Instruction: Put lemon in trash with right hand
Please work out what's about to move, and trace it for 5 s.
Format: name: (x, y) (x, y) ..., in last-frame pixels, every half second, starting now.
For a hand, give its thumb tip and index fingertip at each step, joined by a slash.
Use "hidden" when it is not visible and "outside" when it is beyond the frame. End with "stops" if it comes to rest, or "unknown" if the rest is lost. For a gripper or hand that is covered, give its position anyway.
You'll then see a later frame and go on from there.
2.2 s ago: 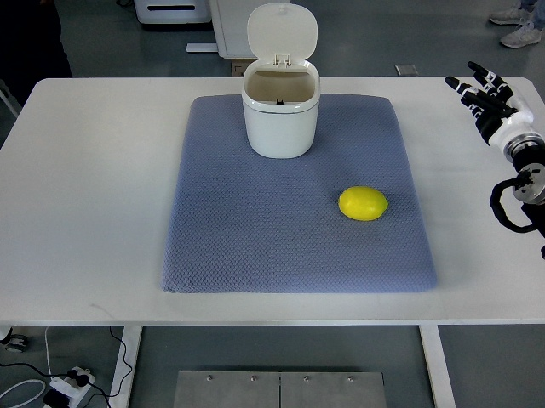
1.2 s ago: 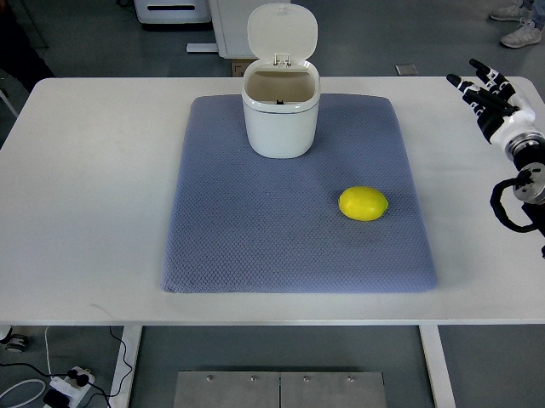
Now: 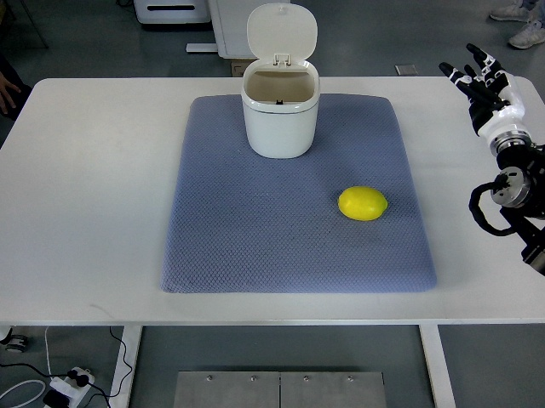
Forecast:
yellow lemon: (363, 203) (363, 203) (363, 203) (363, 203) (363, 203) (363, 203) (363, 203) (363, 203) (362, 201) (361, 197) (376, 183)
right black-and-white robot hand: (441, 65)/(468, 45) (429, 81)/(452, 50) (448, 125)/(464, 84) (437, 179)/(444, 129) (412, 212)/(411, 161) (379, 223)/(375, 173) (367, 225)/(362, 178) (360, 225)/(356, 182) (360, 221)/(355, 182) (357, 212)/(353, 178) (371, 194)/(369, 163)
human hand on the left: (20, 91)/(14, 107) (24, 101)/(19, 114) (31, 90)/(25, 104) stops

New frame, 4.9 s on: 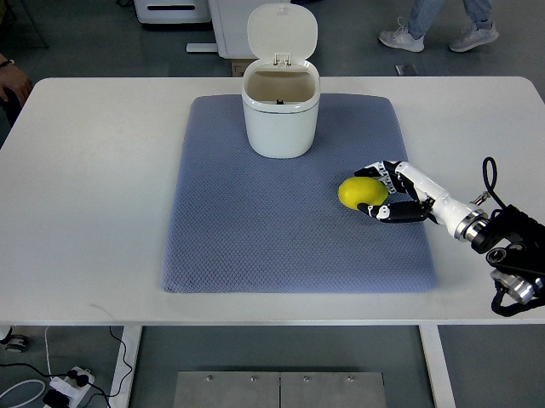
yellow lemon: (363, 194) (415, 150) (467, 106) (425, 65) (353, 53) (318, 56) (292, 62) hidden hidden hidden hidden
right black-and-white robot hand: (359, 206)/(355, 174) (409, 160)/(410, 130) (459, 115)/(464, 85) (418, 74)/(423, 44) (348, 63)/(349, 30) (312, 66)/(313, 34) (286, 71)/(286, 40) (276, 83)/(278, 45) (278, 93)/(279, 47) (292, 90)/(293, 44) (356, 97)/(359, 52)

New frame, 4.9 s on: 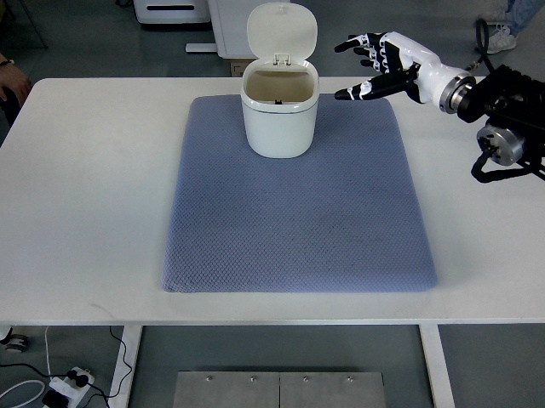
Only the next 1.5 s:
right black-and-white robot hand: (336, 95)/(336, 49) (416, 104)/(429, 66) (436, 101)/(458, 79) (421, 89)/(441, 76)
human hand on the left: (31, 89)/(24, 105) (33, 88)/(26, 105) (30, 96)/(22, 110) (25, 107)/(16, 119)

